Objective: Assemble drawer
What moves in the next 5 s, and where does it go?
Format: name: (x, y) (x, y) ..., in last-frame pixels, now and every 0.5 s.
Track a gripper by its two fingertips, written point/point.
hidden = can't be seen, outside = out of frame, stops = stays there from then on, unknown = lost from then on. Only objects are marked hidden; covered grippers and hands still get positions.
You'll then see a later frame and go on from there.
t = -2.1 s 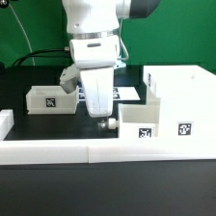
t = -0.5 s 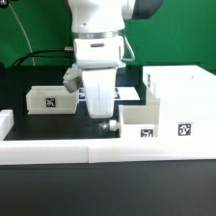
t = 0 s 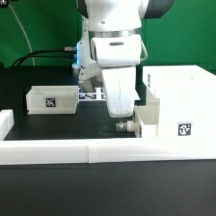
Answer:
white drawer with knob: (162, 127) (169, 126) (171, 126) stops
gripper: (121, 128)/(118, 115) (131, 128)/(129, 115) (110, 124)/(112, 111) (82, 103)/(88, 94) (70, 98)/(79, 90) (67, 98)/(81, 90) (55, 87)/(81, 83) (55, 87)/(84, 83) (57, 90)/(86, 88) (63, 101)/(91, 99) (65, 102)/(88, 100)

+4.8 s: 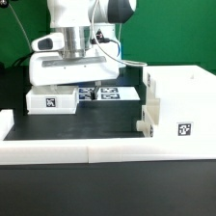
white drawer with knob: (52, 100) (56, 100) (57, 101) (61, 100) (71, 97) (81, 93) (90, 91) (94, 94) (100, 96) (110, 97) (117, 102)
gripper: (62, 103)/(89, 100) (72, 102)/(82, 101) (76, 101)/(78, 101) (81, 99)/(82, 99) (94, 89)/(96, 89) (107, 88)/(109, 88) (108, 89)/(109, 88) (100, 93)/(101, 92) (98, 93)/(99, 92) (100, 95)/(100, 94) (105, 99)/(105, 99)

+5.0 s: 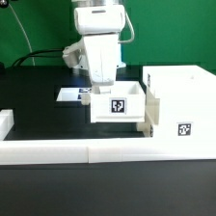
white drawer with knob: (117, 102) (122, 103) (124, 103) (128, 104) (130, 104) (129, 104) (131, 104) (136, 103) (141, 103) (145, 103) (148, 103)
gripper: (105, 99)/(105, 99) (108, 100)/(108, 99) (111, 100)/(111, 99) (113, 100)/(113, 99) (117, 100)/(117, 99) (119, 100)/(119, 99) (115, 100)/(115, 100) (122, 100)/(122, 100) (125, 100)/(125, 99) (128, 101)/(127, 99) (130, 91)/(124, 84)

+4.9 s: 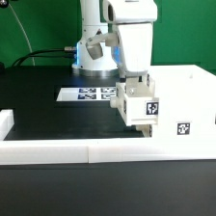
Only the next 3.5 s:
white drawer with knob: (148, 103) (148, 103) (148, 103) (148, 103) (156, 103) (169, 103) (171, 103) (171, 103)
gripper: (130, 94)/(125, 87) (118, 79)/(114, 74) (107, 81)/(103, 75) (91, 101)/(86, 92) (113, 104)/(107, 94) (127, 104)/(122, 93) (123, 104)/(119, 93) (103, 101)/(103, 91)

